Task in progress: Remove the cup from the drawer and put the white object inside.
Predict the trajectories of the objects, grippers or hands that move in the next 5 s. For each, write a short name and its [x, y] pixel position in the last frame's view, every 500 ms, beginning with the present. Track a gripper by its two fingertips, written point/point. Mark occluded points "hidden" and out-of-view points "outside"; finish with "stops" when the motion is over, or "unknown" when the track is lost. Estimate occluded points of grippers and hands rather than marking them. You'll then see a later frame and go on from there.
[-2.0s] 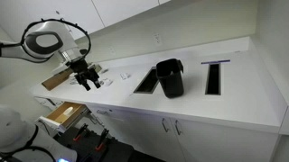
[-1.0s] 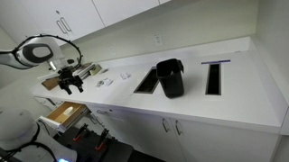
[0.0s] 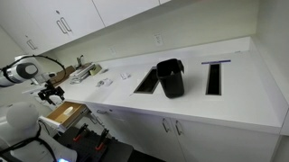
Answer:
white cup: [69, 112] [69, 112] [69, 112] [69, 112] [69, 112] [69, 112] [68, 112] [67, 110] [67, 100] [67, 90] [69, 84]
gripper: [64, 100]/[52, 103] [63, 100]/[53, 102] [65, 103]/[57, 106] [66, 108]/[57, 111] [67, 107]/[59, 111] [69, 110]/[60, 114] [70, 112]/[66, 114] [65, 113]/[64, 113] [57, 111]/[56, 111] [58, 93]/[57, 93] [68, 83]/[67, 83]

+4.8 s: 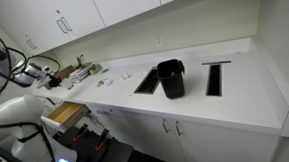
white cup: [67, 84] [72, 85] [77, 86] stops
gripper: [64, 85]/[63, 86] [71, 83]/[71, 83] [74, 87]/[73, 87] [73, 86]/[69, 88] [61, 81]/[54, 85] [57, 75]/[53, 79] [58, 75]/[53, 80] [73, 66]/[69, 70] [87, 59]/[85, 62] [90, 60]/[88, 63] [100, 65]/[94, 68]

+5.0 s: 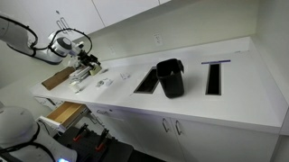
crumpled white paper: [107, 82] [107, 82] [107, 82] [107, 82] [107, 82] [107, 82] [106, 82] [97, 80] [76, 80] [64, 92] [58, 101]
gripper: [100, 65]/[94, 68] [100, 67]/[94, 70] [102, 72]/[96, 75] [106, 76]/[99, 78] [108, 79]/[102, 80] [108, 80]/[105, 81] [106, 80]/[106, 80] [97, 78]/[97, 78] [73, 78]/[73, 78] [52, 91]/[52, 92] [59, 100]/[59, 100]

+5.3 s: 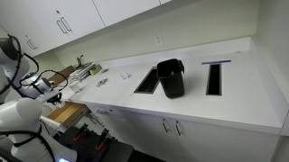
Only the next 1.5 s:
crumpled white paper: [61, 104] [70, 109] stops
gripper: [60, 102]/[60, 103] [61, 101]/[56, 104] [57, 96]/[48, 101] [53, 90]/[43, 95]

